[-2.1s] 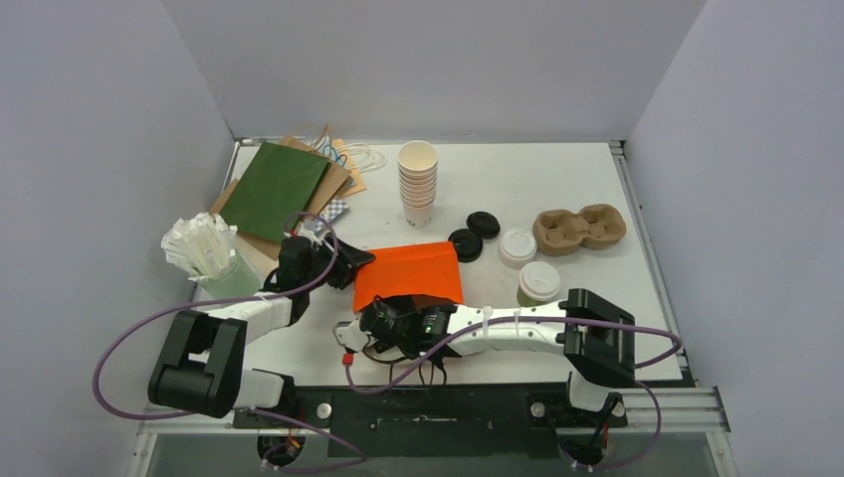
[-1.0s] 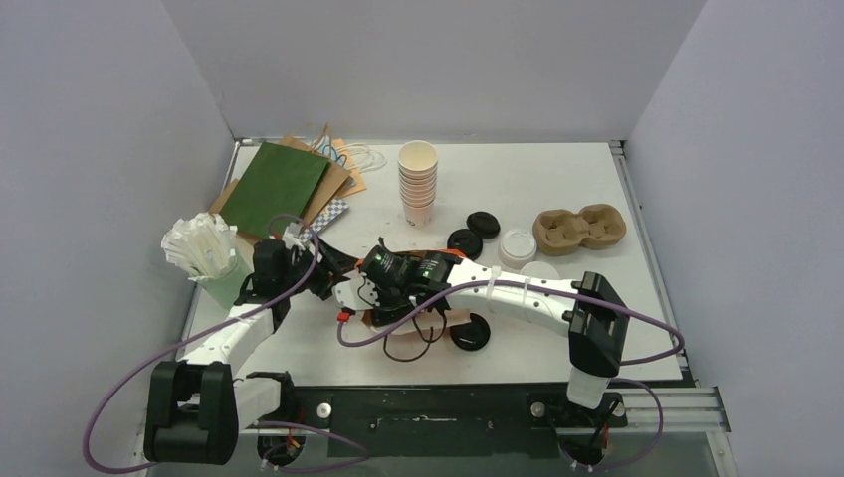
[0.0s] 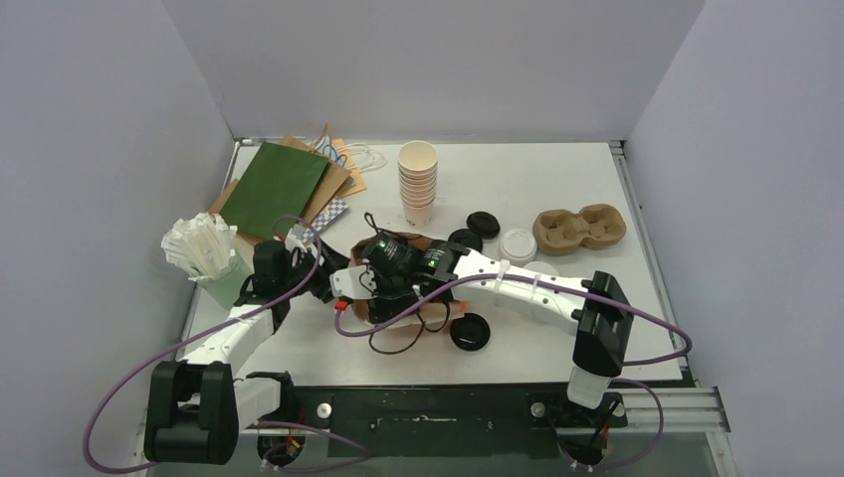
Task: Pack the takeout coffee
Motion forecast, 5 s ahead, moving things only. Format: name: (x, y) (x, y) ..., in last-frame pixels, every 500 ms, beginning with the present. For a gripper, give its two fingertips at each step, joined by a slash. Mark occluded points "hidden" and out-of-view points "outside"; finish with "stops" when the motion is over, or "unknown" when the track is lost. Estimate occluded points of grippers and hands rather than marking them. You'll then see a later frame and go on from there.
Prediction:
orange paper bag: (411, 282) (422, 266) (431, 251) (431, 248) (433, 245) stops
left gripper: (353, 261)/(348, 278) (356, 267)/(352, 283) (356, 235)/(351, 242) (370, 215)/(366, 223) (394, 219)/(392, 233) (387, 215)/(384, 231) (384, 215)/(382, 231) (389, 211)/(386, 229) stops
right gripper: (374, 283)/(410, 283) (384, 278)/(421, 279) (395, 255)/(431, 257) (398, 245)/(433, 251) (398, 245)/(431, 249) (431, 237)/(441, 259) (459, 222)/(477, 260) (503, 256)/(542, 262) (517, 265)/(556, 272) (522, 269)/(561, 279) (514, 270)/(556, 281)

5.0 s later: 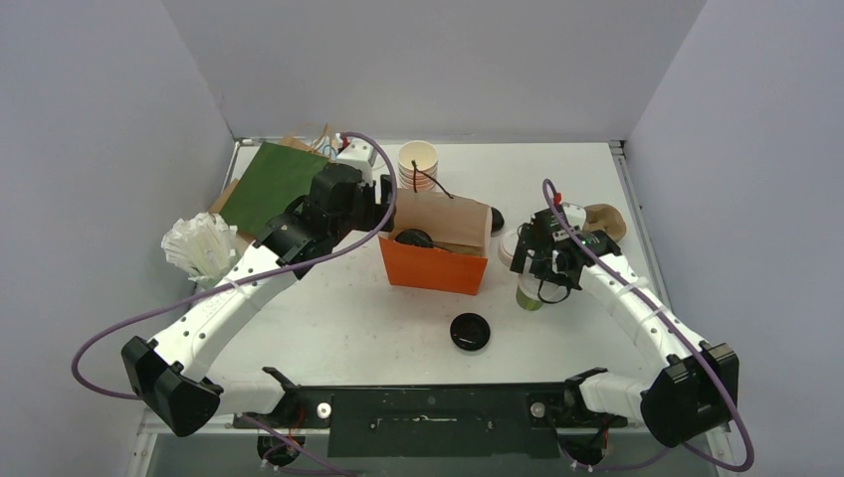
green cup with white lid: (537, 286) (537, 286) (537, 286) (536, 286) (536, 286) (537, 286) (541, 271) (545, 236) (517, 223) (479, 218) (444, 244)
left gripper: (394, 208)/(392, 229) (393, 208)/(390, 229) (393, 208)/(390, 229) (393, 208)/(390, 229) (392, 208)/(389, 230) (392, 209)/(389, 231) (392, 209)/(389, 231) (394, 210)/(389, 232) (393, 211)/(388, 230) (388, 212)/(384, 228) (379, 226)/(375, 240)
right gripper: (513, 270)/(555, 281) (513, 269)/(555, 279) (515, 261)/(557, 271) (511, 266)/(555, 277) (511, 268)/(554, 278) (514, 270)/(557, 281) (521, 260)/(561, 270) (531, 235)/(569, 243) (518, 217)/(539, 238) (497, 201)/(496, 239) (457, 227)/(450, 262)

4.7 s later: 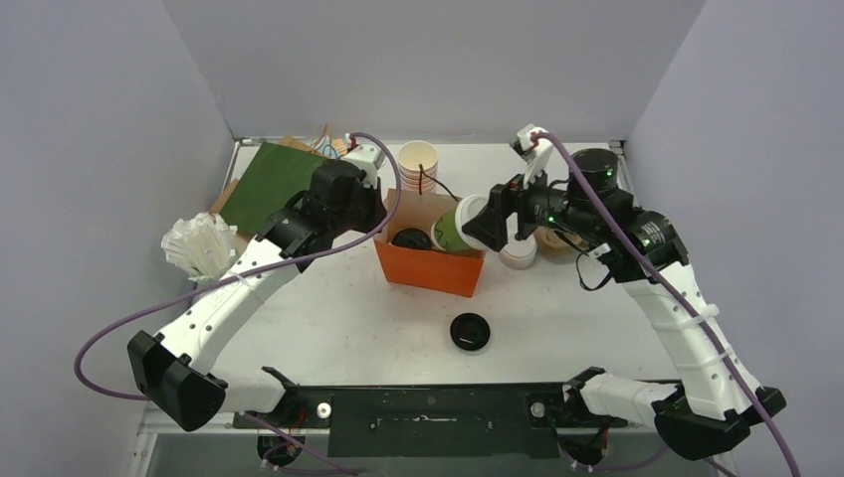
orange paper bag: (431, 242) (417, 255) (414, 271) (411, 285) stops
green cup with white lid: (460, 225) (429, 262) hidden hidden hidden hidden (423, 281) (423, 283) hidden hidden hidden
cup with black lid: (411, 244) (396, 258) (391, 272) (387, 284) (385, 285) (388, 282) stops
left gripper: (386, 213)/(382, 229) (372, 237)/(368, 250) (368, 251)/(364, 260) (364, 264)/(360, 270) (363, 271)/(360, 277) (365, 276)/(363, 281) (366, 278)/(363, 283) (364, 277)/(362, 282) (363, 278)/(360, 283) (363, 282)/(360, 288) (366, 287)/(364, 294)
right gripper: (480, 207)/(479, 245) (437, 246)/(424, 278) (446, 261)/(425, 289) (453, 272)/(425, 297) (450, 269)/(420, 296) (448, 273)/(412, 281) (445, 283)/(405, 282) (443, 290)/(404, 288) (444, 279)/(405, 275) (444, 270)/(405, 268) (448, 269)/(410, 268)

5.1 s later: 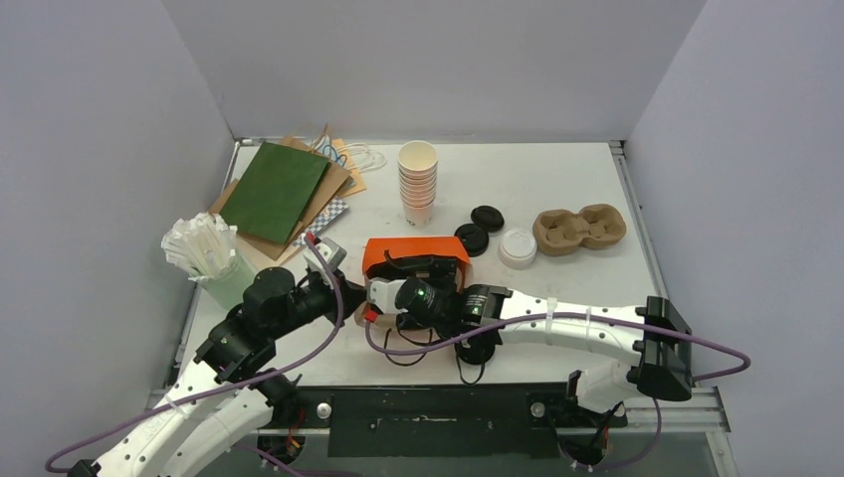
orange paper bag: (414, 286) (419, 289) (426, 291) (431, 291) (432, 291) (434, 291) (435, 290) (436, 290) stops
cup with black lid: (390, 279) (394, 282) (401, 287) (405, 289) (405, 289) (407, 290) (408, 290) (409, 290) (409, 289) (408, 286) (408, 282)
left gripper: (368, 289)/(365, 295) (374, 294)/(372, 299) (382, 304)/(380, 308) (386, 308)/(384, 314) (387, 300)/(384, 306) (390, 285)/(386, 291) (377, 233)/(375, 241) (374, 219)/(371, 226) (384, 224)/(380, 230) (395, 230)/(391, 236) (402, 234)/(397, 241)
right gripper: (450, 269)/(411, 268) (455, 278)/(417, 278) (461, 286)/(423, 286) (464, 286)/(426, 289) (465, 286)/(426, 289) (467, 286)/(429, 289) (469, 282)/(431, 287) (470, 280)/(432, 285) (471, 278)/(433, 283) stops

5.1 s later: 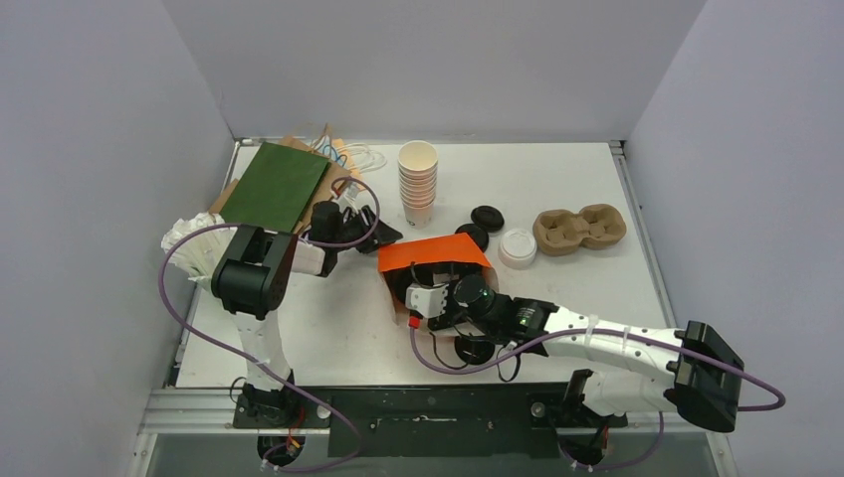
cup with black lid: (409, 281) (411, 283) (419, 292) (425, 296) hidden hidden hidden hidden hidden hidden hidden
left gripper: (404, 235)/(398, 241) (405, 235)/(400, 241) (409, 233)/(403, 240) (417, 232)/(411, 238) (419, 233)/(412, 240) (419, 234)/(412, 242) (420, 236)/(411, 243) (420, 238)/(411, 245) stops
right gripper: (471, 271)/(433, 277) (473, 273)/(435, 279) (476, 274)/(439, 283) (475, 272)/(438, 283) (470, 268)/(434, 282) (463, 264)/(428, 281) (459, 264)/(425, 281) (456, 264)/(423, 282) stops

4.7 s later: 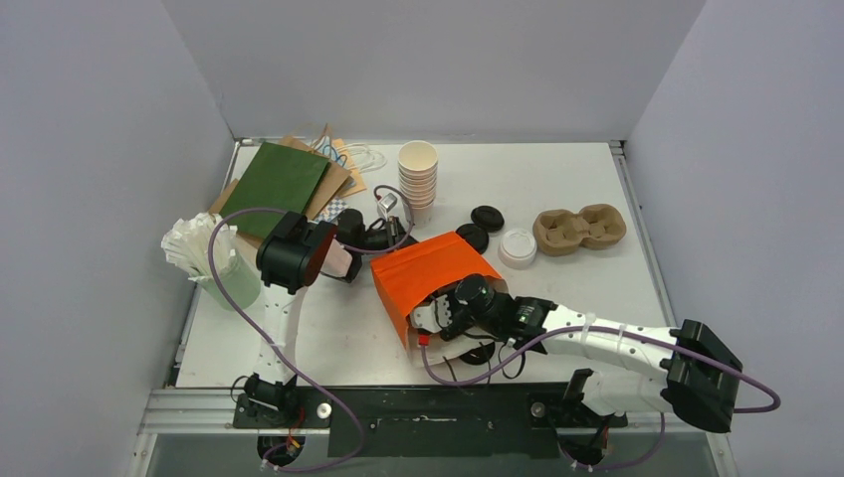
orange paper bag: (438, 296) (439, 298) (438, 297) (438, 296) (435, 295) (429, 294) (425, 284) (421, 270) (425, 257) (428, 251) (430, 251)
cup with black lid: hidden hidden hidden hidden hidden (406, 306) (400, 298) (397, 278) hidden hidden hidden
left gripper: (422, 242)/(413, 249) (423, 245)/(414, 252) (423, 245)/(414, 252) (424, 245)/(414, 252) (424, 246)/(415, 254) (421, 241)/(413, 251) (393, 224)/(386, 232) (379, 219)/(373, 229) (372, 225)/(368, 236) (374, 229)/(370, 241) (375, 233)/(371, 243)
right gripper: (454, 269)/(419, 286) (454, 269)/(419, 286) (451, 267)/(417, 284) (449, 268)/(416, 285) (453, 281)/(420, 293) (455, 291)/(421, 296) (454, 289)/(417, 289) (450, 280)/(414, 275) (453, 270)/(418, 262) (456, 265)/(422, 255) (460, 267)/(421, 255)

